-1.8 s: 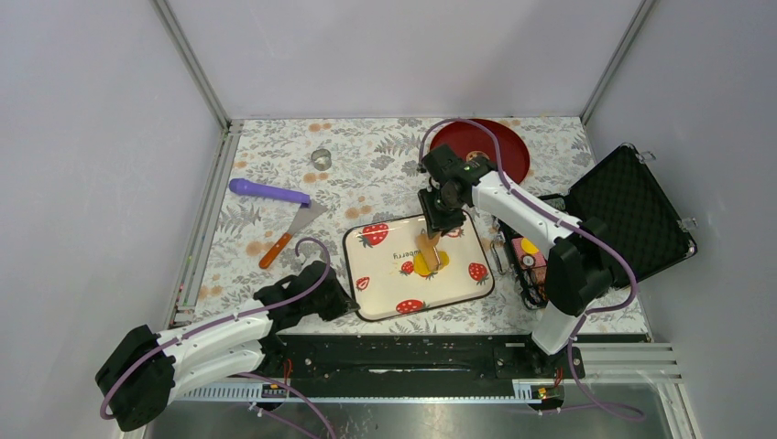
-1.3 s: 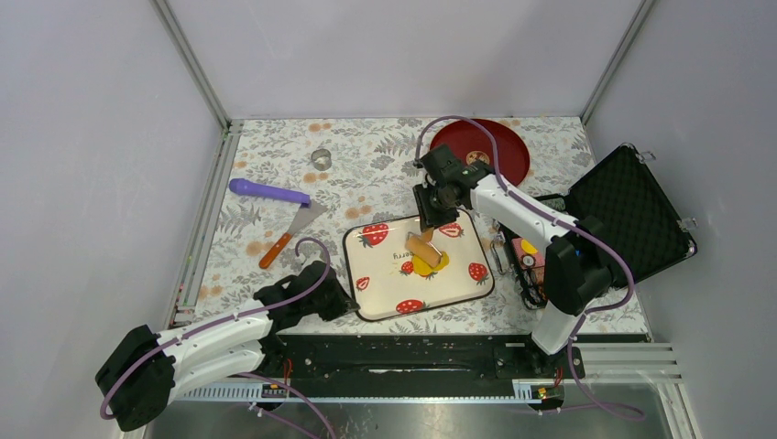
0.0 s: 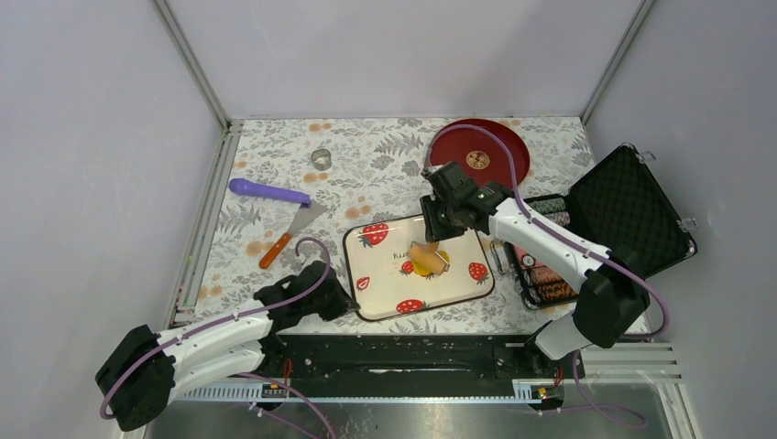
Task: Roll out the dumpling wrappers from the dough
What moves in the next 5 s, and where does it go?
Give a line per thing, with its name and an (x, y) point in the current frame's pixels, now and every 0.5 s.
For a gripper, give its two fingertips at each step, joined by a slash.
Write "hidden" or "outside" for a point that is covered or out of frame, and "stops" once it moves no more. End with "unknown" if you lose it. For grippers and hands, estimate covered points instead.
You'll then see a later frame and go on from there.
wooden dough roller: (429, 249) (433, 249) (426, 255) (423, 257) (420, 262) (427, 227) (452, 239) (441, 248) (433, 255) stops
robot's right gripper: (428, 238)/(438, 235) (436, 236)/(446, 236) (430, 241)/(439, 242) (426, 242)/(434, 243) (420, 248)/(430, 248) (429, 210)/(437, 208) (450, 233)/(456, 225) (439, 249)/(441, 238) (432, 256)/(433, 245) stops

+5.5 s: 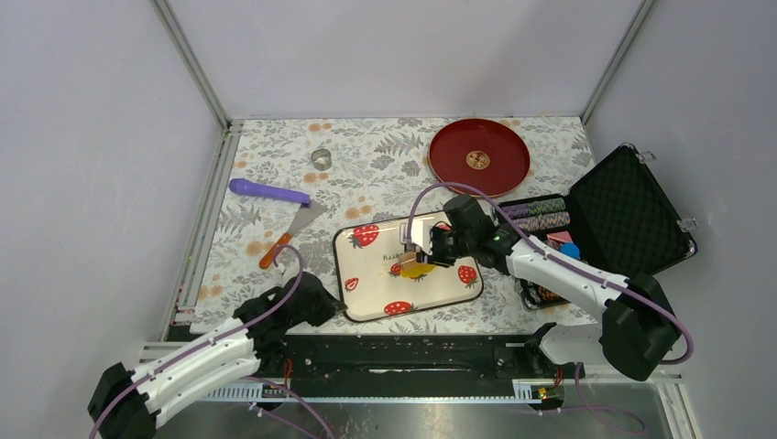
wooden dough roller: (421, 257) (419, 258) (419, 259) (420, 263) (424, 273) (422, 264) (420, 254) stops
robot's right gripper: (422, 260)/(422, 249) (418, 262)/(418, 251) (418, 264)/(418, 253) (419, 267)/(419, 256) (423, 281)/(422, 270) (436, 288)/(436, 277) (423, 249)/(425, 238) (418, 250)/(420, 240) stops

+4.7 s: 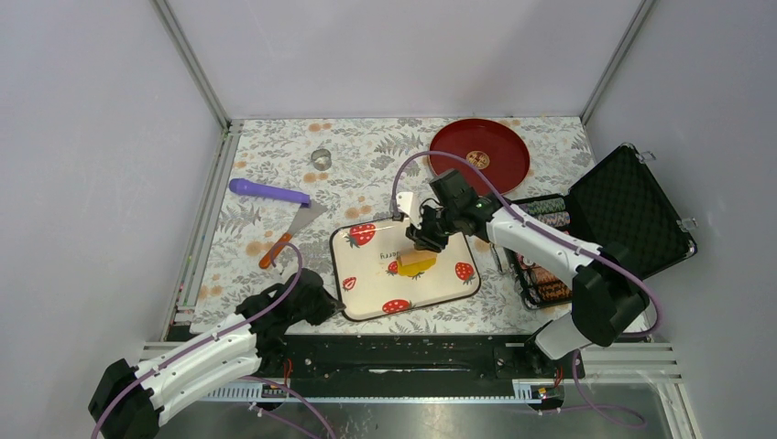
wooden dough roller: (419, 249) (418, 250) (418, 250) (418, 251) (418, 252) (418, 254) (419, 260) (432, 280) (441, 266) (423, 252) (420, 257)
robot's right gripper: (417, 250)/(419, 240) (417, 253)/(418, 243) (417, 255)/(418, 245) (418, 257)/(419, 246) (419, 258)/(419, 248) (419, 259)/(419, 248) (422, 264)/(422, 254) (427, 285)/(427, 275) (432, 258)/(435, 248) (416, 252)/(418, 242) (414, 257)/(416, 247)

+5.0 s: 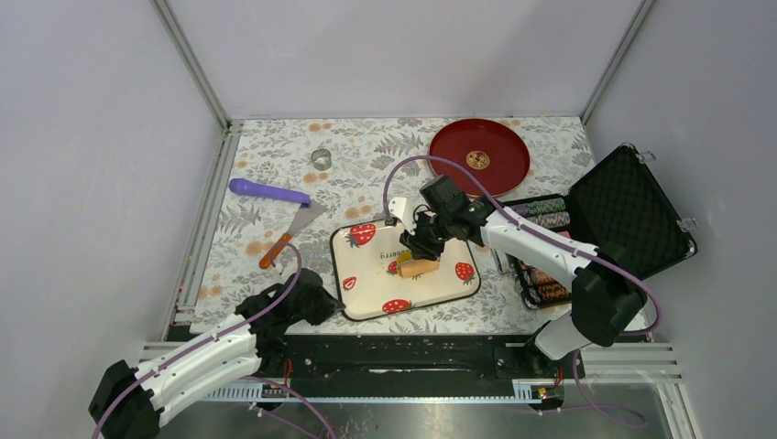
wooden dough roller: (420, 257) (418, 256) (419, 253) (432, 236) (419, 242) stops
robot's right gripper: (414, 257)/(416, 247) (410, 254)/(412, 245) (413, 250)/(416, 241) (428, 226)/(435, 219) (416, 226)/(425, 224) (420, 231)/(429, 232) (421, 229)/(429, 230) (420, 229)/(428, 229) (428, 234)/(436, 234) (422, 233)/(430, 234) (421, 233)/(429, 233)

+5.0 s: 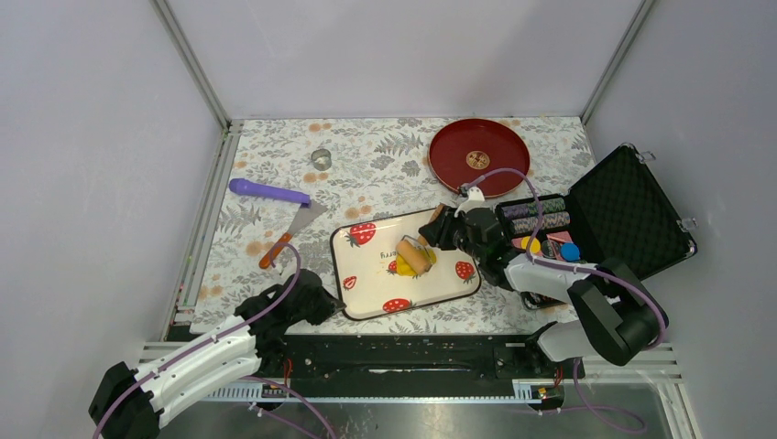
wooden dough roller: (420, 244) (417, 246) (405, 259) (416, 259) (448, 244) (470, 237) (467, 229) (424, 206) (397, 189) stops
robot's right gripper: (421, 233)/(429, 233) (417, 236)/(425, 236) (407, 249)/(414, 249) (415, 254)/(423, 253) (451, 221)/(459, 222) (480, 220)/(487, 223) (478, 218)/(485, 221) (421, 182)/(428, 185) (400, 171)/(407, 174) (404, 174)/(424, 180) (425, 173)/(455, 175)

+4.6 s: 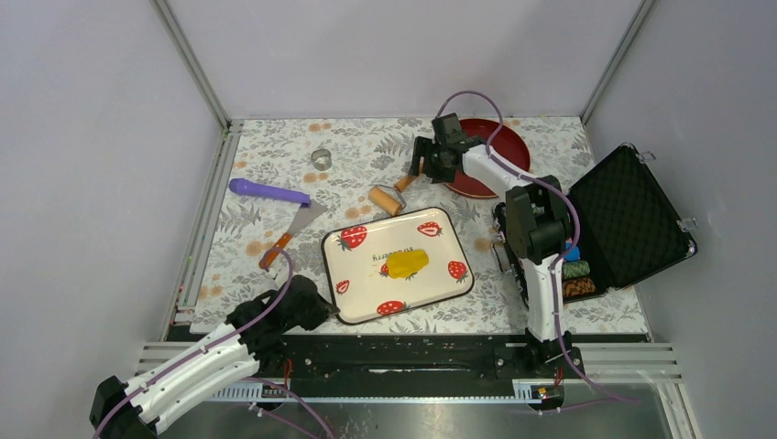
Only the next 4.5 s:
metal ring cutter: (321, 159) (321, 159) (321, 159) (321, 159) (321, 159) (321, 159) (320, 160) (326, 164) (353, 193) (385, 254)
robot's left gripper: (335, 311)/(336, 310) (337, 310)/(338, 309) (337, 295)/(345, 292) (340, 243)/(366, 230) (317, 169)/(330, 155) (308, 160)/(317, 151) (309, 162)/(309, 162) (308, 161)/(309, 160) (338, 198)/(339, 198) (373, 254)/(373, 254)
robot's right gripper: (409, 176)/(432, 180) (433, 178)/(464, 180) (444, 217)/(474, 221) (447, 235)/(476, 240) (446, 236)/(474, 244) (441, 236)/(469, 244) (440, 237)/(468, 244) (439, 236)/(466, 243) (448, 243)/(474, 249) (456, 264)/(484, 273)

